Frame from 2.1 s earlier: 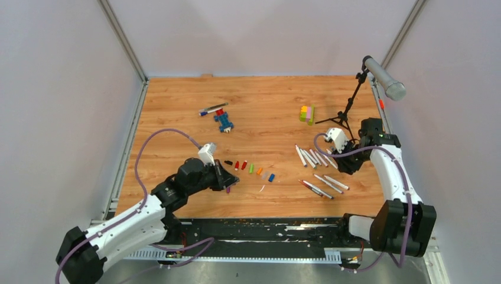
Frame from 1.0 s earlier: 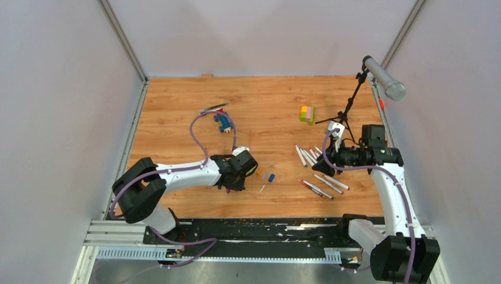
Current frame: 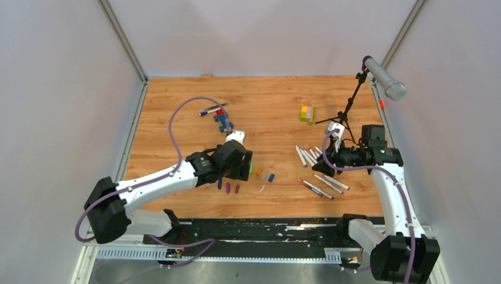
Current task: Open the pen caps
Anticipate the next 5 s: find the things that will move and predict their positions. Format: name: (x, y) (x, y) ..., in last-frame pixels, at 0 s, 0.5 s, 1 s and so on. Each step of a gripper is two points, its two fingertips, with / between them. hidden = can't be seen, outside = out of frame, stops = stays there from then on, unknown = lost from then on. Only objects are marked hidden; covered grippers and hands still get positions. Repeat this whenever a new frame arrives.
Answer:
dark green pen: (217, 106) (217, 106) (217, 106) (217, 106) (217, 106) (217, 106) (216, 104) (210, 103) (206, 103) hidden hidden
robot's left gripper: (229, 167)/(248, 171) (202, 128)/(223, 129) (193, 110)/(211, 113) (197, 100)/(206, 104) (202, 100)/(208, 103) (205, 105)/(210, 107) (207, 107)/(210, 109) (207, 108)/(207, 108) (199, 112)/(202, 113) stops

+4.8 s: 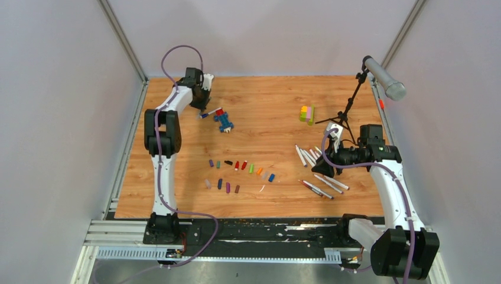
dark green pen: hidden hidden (208, 106) (236, 144) (257, 149) (278, 153) (281, 154) stops
translucent grey pen cap: hidden hidden (206, 125) (236, 162) (256, 167) (276, 171) (279, 173) (279, 173) stops
robot's left gripper: (203, 110)/(203, 110) (189, 101)/(189, 101) (210, 119)/(210, 119) (236, 148)/(236, 148) (265, 158)/(265, 158) (279, 160)/(279, 160) (281, 161)/(281, 161) (275, 158)/(285, 169) (271, 167)/(278, 177) (282, 171)/(287, 179) (285, 174)/(288, 178)
robot's right gripper: (312, 169)/(315, 162) (312, 169)/(315, 162) (309, 171)/(312, 161) (299, 166)/(299, 151) (292, 162)/(290, 151) (282, 156)/(282, 150) (278, 154)/(277, 153) stops

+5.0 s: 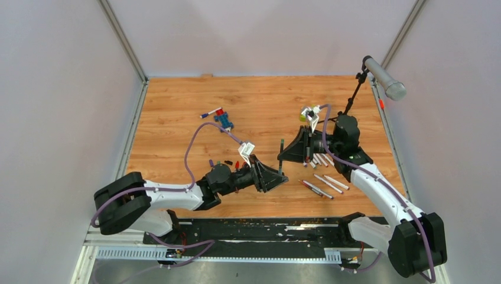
translucent grey pen cap: (279, 177) (276, 176) (272, 180) hidden hidden (254, 226) hidden hidden hidden hidden hidden
robot's left gripper: (284, 174)/(288, 178) (284, 176)/(284, 176) (273, 186)/(273, 186) (275, 200)/(275, 200) (273, 205)/(273, 205) (267, 214)/(267, 214) (253, 220)/(253, 220) (241, 188)/(241, 188) (246, 188)/(247, 188) stops
robot's right gripper: (277, 156)/(277, 156) (279, 161)/(279, 155) (296, 171)/(293, 144) (288, 190)/(276, 174) (283, 191)/(278, 187) (289, 175)/(288, 174) (303, 176)/(302, 174) (315, 172)/(315, 170) stops

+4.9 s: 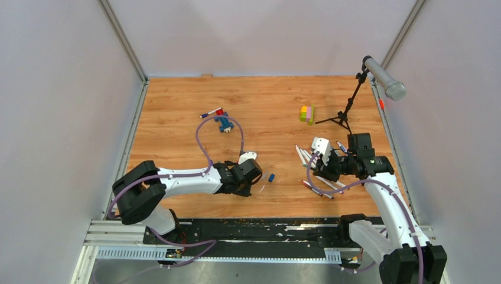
robot's left gripper: (244, 190)/(248, 191) (244, 188)/(249, 189) (224, 169)/(245, 174) (218, 171)/(238, 175) (217, 171)/(237, 175) (212, 164)/(232, 168) (207, 147)/(227, 147) (198, 119)/(217, 123) (200, 109)/(211, 114) (201, 114)/(208, 117) (202, 115)/(207, 117)
robot's right gripper: (313, 173)/(314, 171) (317, 175)/(318, 173) (339, 177)/(340, 176) (342, 179)/(343, 178) (341, 180)/(343, 178) (342, 175)/(345, 172) (330, 167)/(333, 162) (315, 168)/(317, 162) stops

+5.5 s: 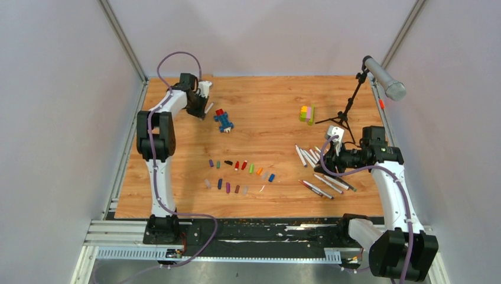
white marker: (208, 109) (204, 104) (228, 128) (259, 142) (269, 145) (276, 147) (277, 148) (278, 150) (274, 139) (277, 115) (286, 111)
blue marker cap: (203, 116) (200, 115) (227, 141) (259, 156) (268, 158) (275, 160) (275, 162) (276, 163) (273, 153) (270, 167) hidden
robot's left gripper: (203, 118)/(203, 118) (200, 117)/(200, 117) (229, 142)/(229, 142) (258, 157)/(258, 157) (270, 161)/(270, 161) (276, 163)/(276, 163) (273, 158)/(279, 166) (279, 165)/(282, 168) (281, 164)/(281, 164) (277, 181)/(277, 181) (262, 180)/(262, 180)
robot's right gripper: (315, 169)/(317, 163) (313, 170)/(315, 163) (304, 162)/(304, 154) (283, 157)/(282, 147) (274, 154)/(274, 148) (272, 148)/(272, 147) (273, 151)/(273, 150) (273, 151)/(272, 150) (272, 145)/(272, 145) (277, 101)/(277, 101) (282, 126)/(283, 125)

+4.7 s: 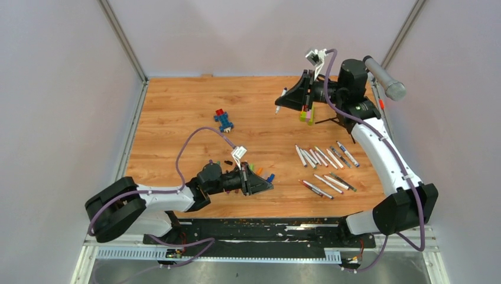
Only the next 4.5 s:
white marker: (281, 100) (290, 121) (299, 141) (306, 158) (307, 158) (308, 158) hidden hidden (355, 176) (355, 176)
blue marker cap: (268, 182) hidden hidden hidden hidden hidden hidden (254, 193) stops
robot's left gripper: (273, 186)/(273, 186) (253, 180)/(253, 180) (252, 189)/(252, 189) (254, 193)/(254, 193) (254, 194)/(256, 195) (252, 193)/(256, 194) (236, 170)/(257, 175) (215, 170)/(235, 175) (210, 168)/(230, 173) (208, 168)/(228, 173)
robot's right gripper: (277, 101)/(277, 100) (290, 144)/(291, 143) (301, 157)/(302, 155) (303, 158)/(304, 156) (303, 157)/(304, 156) (304, 160)/(305, 159) (322, 168)/(323, 167) (351, 176)/(352, 174) stops

